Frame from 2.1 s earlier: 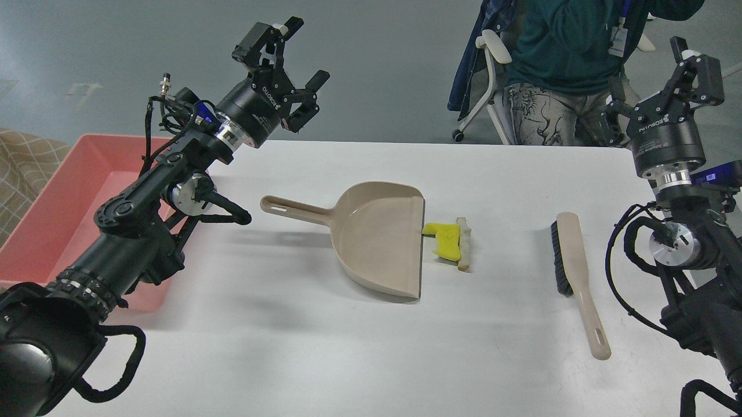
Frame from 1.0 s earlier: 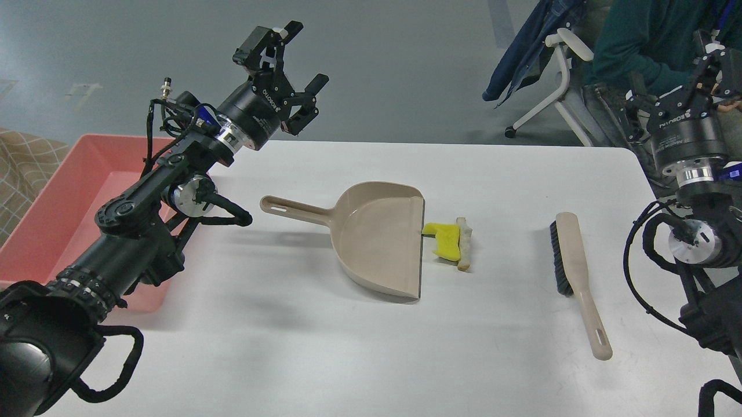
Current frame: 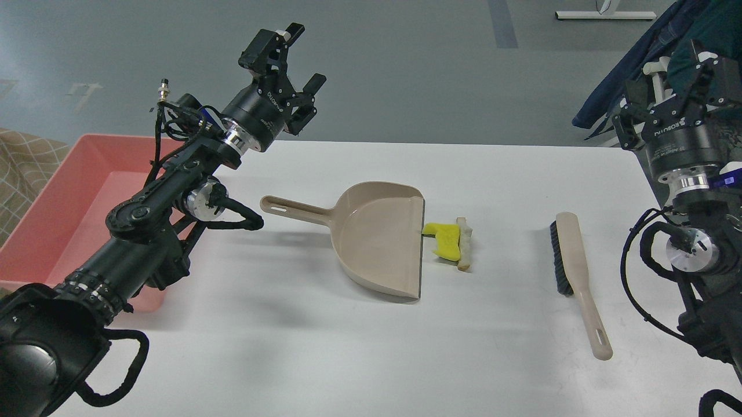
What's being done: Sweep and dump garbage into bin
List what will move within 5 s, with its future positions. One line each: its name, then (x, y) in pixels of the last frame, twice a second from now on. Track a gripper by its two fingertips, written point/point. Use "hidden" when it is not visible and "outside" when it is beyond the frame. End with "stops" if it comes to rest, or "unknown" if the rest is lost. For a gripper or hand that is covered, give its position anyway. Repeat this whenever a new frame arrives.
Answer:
robot's left gripper: (300, 29)/(321, 75) (322, 23)/(338, 71) (322, 100)/(308, 122) (310, 191)/(287, 200) (304, 213)/(280, 228) (301, 215)/(278, 233) (302, 205)/(280, 223) (302, 202)/(286, 215) (303, 200)/(295, 207) (299, 206)/(299, 206) (302, 201)/(302, 201)

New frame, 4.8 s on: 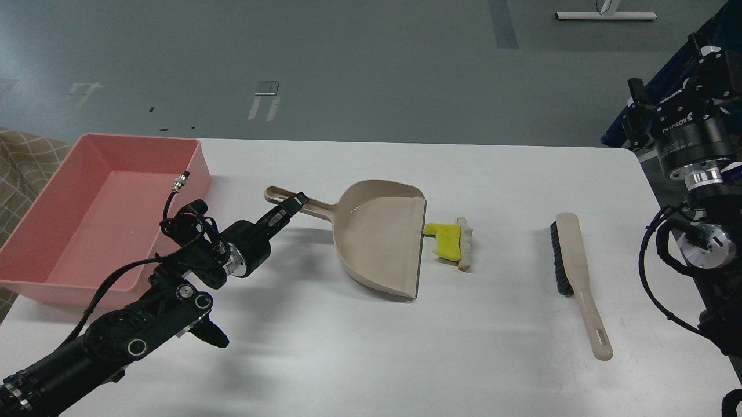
beige dustpan: (369, 232) (369, 232) (369, 232) (371, 232) (374, 232) (379, 232) (379, 232) (379, 232) (379, 232) (382, 232) (386, 233)
beige hand brush with black bristles: (576, 276) (576, 276) (576, 276) (576, 276) (576, 276) (576, 276) (576, 276) (576, 276) (575, 278) (551, 274) (512, 268)
robot's left gripper: (301, 203)/(301, 203) (301, 201)/(301, 201) (302, 201)/(302, 201) (308, 200)/(308, 200) (308, 199)/(308, 199) (312, 200)/(312, 200) (312, 199)/(312, 199) (312, 200)/(312, 200) (312, 199)/(312, 199) (312, 198)/(312, 198) (322, 200)/(322, 200)
robot's right gripper: (696, 36)/(637, 77) (644, 94)/(634, 135) (676, 204)/(692, 237) (645, 287)/(678, 319) (592, 288)/(625, 313) (579, 302)/(602, 318) (574, 307)/(594, 320) (573, 308)/(588, 317) (579, 317)/(579, 317) (585, 292)/(585, 292) (537, 300)/(537, 300)

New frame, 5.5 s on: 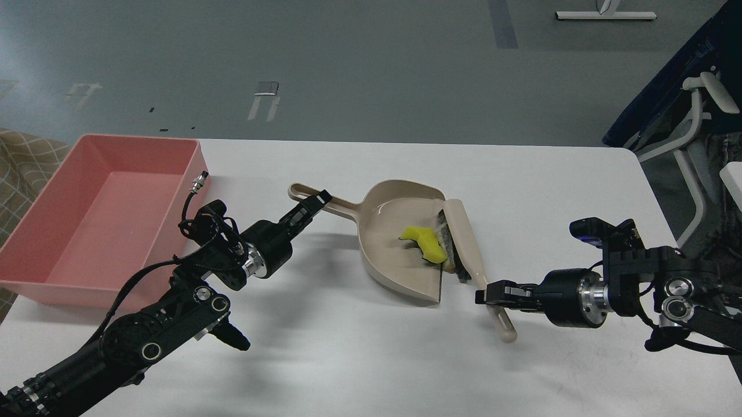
beige dustpan: (391, 234) (376, 210) (356, 178) (335, 146) (222, 97) (146, 132) (100, 144) (48, 141) (24, 148) (14, 128) (89, 40)
beige hand brush with black bristles: (473, 263) (487, 244) (526, 224) (564, 203) (560, 213) (553, 219) (549, 221) (548, 221) (546, 221) stops
yellow sponge piece: (425, 242) (390, 217) (352, 187) (315, 158) (195, 111) (116, 147) (68, 159) (19, 161) (80, 217) (96, 246) (96, 248)
triangular bread slice: (448, 247) (411, 220) (377, 189) (342, 158) (230, 107) (154, 140) (111, 153) (69, 155) (126, 200) (153, 220) (153, 220)
robot's left gripper: (325, 200)/(325, 200) (325, 201)/(325, 201) (317, 187)/(317, 187) (251, 132)/(251, 132) (110, 83)/(110, 83) (22, 136)/(22, 136) outside outside outside outside outside
robot's right gripper: (484, 302)/(484, 302) (442, 286)/(442, 286) (517, 234)/(517, 234) (566, 242)/(566, 242) (563, 254)/(563, 254) (557, 257)/(557, 257) (551, 260)/(551, 260) (550, 259)/(550, 259) stops

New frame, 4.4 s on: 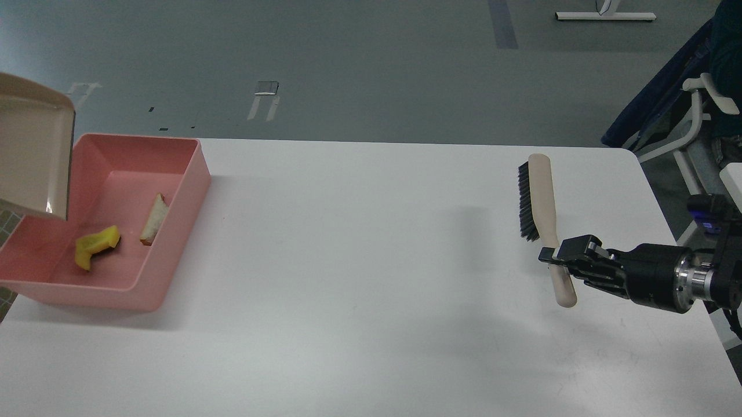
beige dustpan: (7, 139) (74, 33) (221, 112) (359, 188) (368, 210) (372, 224) (369, 231) (367, 232) stops
beige hand brush with black bristles: (544, 221) (544, 217) (547, 220) (549, 222) (547, 223) (547, 224) (546, 226) (545, 228) (545, 228) (549, 244) (550, 263)
robot's left gripper: outside outside (222, 87)/(222, 87) (288, 142)/(288, 142) (298, 169)/(298, 169) (303, 186)/(303, 186) (303, 193)/(303, 193) (298, 190)/(296, 197) (299, 181)/(288, 210) (298, 205)/(287, 233) (284, 222)/(273, 249)
robot's right gripper: (545, 260)/(545, 260) (546, 255)/(546, 255) (550, 259)/(550, 259) (552, 262)/(552, 262) (549, 262)/(549, 262) (549, 263)/(549, 263) (549, 266)/(549, 266) (548, 267)/(548, 267) (547, 268)/(547, 268) (550, 278)/(550, 278) (554, 300)/(554, 300)

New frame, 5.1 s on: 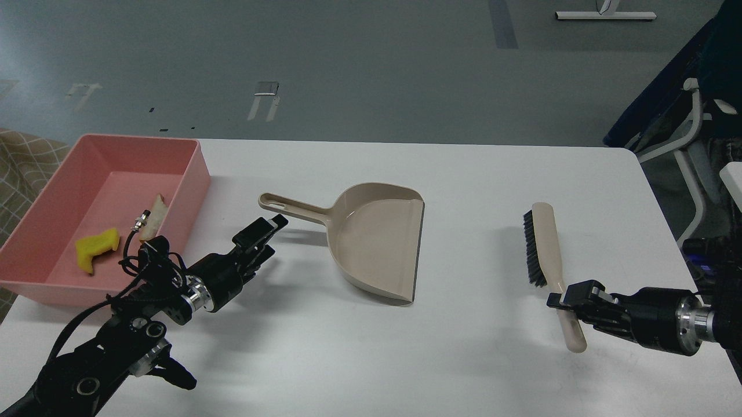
robot's left gripper: (283, 221)/(272, 249) (284, 219)/(273, 247) (284, 216)/(273, 244) (285, 214)/(274, 242) (285, 215)/(274, 243) (285, 214)/(274, 242) (286, 212)/(275, 240) (286, 211)/(275, 239) (284, 211)/(273, 239) (286, 210)/(275, 238) (271, 195)/(261, 223)
robot's right gripper: (553, 305)/(553, 305) (553, 309)/(553, 309) (550, 310)/(556, 315) (547, 304)/(563, 318) (547, 299)/(575, 325) (547, 298)/(576, 326) (554, 312)/(563, 319) (554, 312)/(565, 322) (552, 305)/(579, 329) stops

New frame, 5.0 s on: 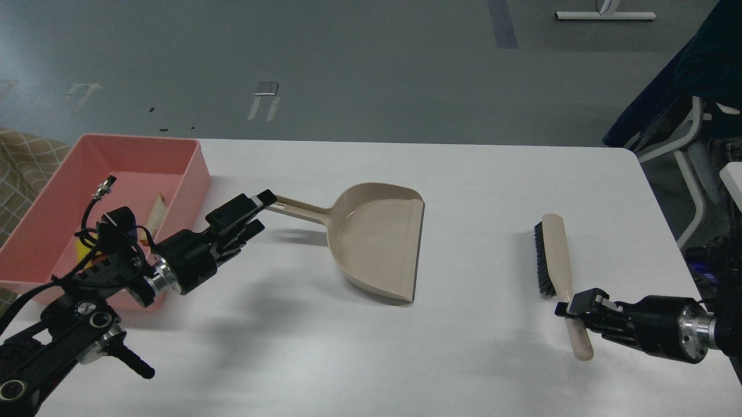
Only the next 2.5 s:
robot's left gripper: (272, 197)/(262, 224) (242, 57)/(241, 95) (245, 39)/(245, 79) (245, 39)/(245, 79) (244, 38)/(244, 78) (240, 28)/(240, 69)
robot's right gripper: (552, 302)/(583, 328) (562, 317)/(562, 317) (560, 317)/(570, 325) (554, 304)/(586, 330) (561, 300)/(596, 327) (615, 163)/(640, 198)

